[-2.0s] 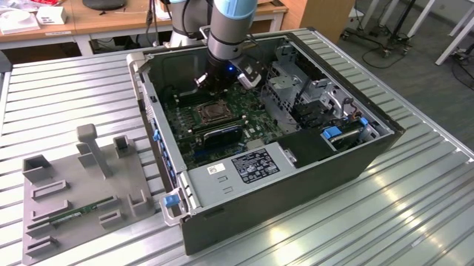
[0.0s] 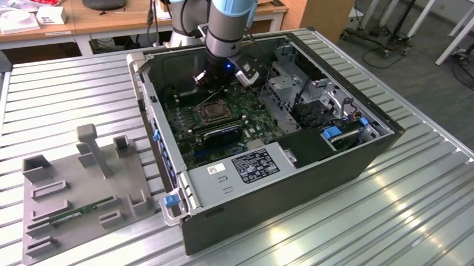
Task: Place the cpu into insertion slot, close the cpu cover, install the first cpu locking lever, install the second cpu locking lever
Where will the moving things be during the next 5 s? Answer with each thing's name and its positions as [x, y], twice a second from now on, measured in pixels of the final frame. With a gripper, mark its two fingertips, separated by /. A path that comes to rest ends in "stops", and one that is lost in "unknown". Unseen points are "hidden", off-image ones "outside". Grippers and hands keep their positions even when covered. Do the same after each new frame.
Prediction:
gripper: [213, 96]/[213, 96] [213, 96]/[213, 96] [210, 96]/[210, 96] [209, 95]/[208, 95] [208, 94]/[208, 94] [207, 91]/[207, 91] stops

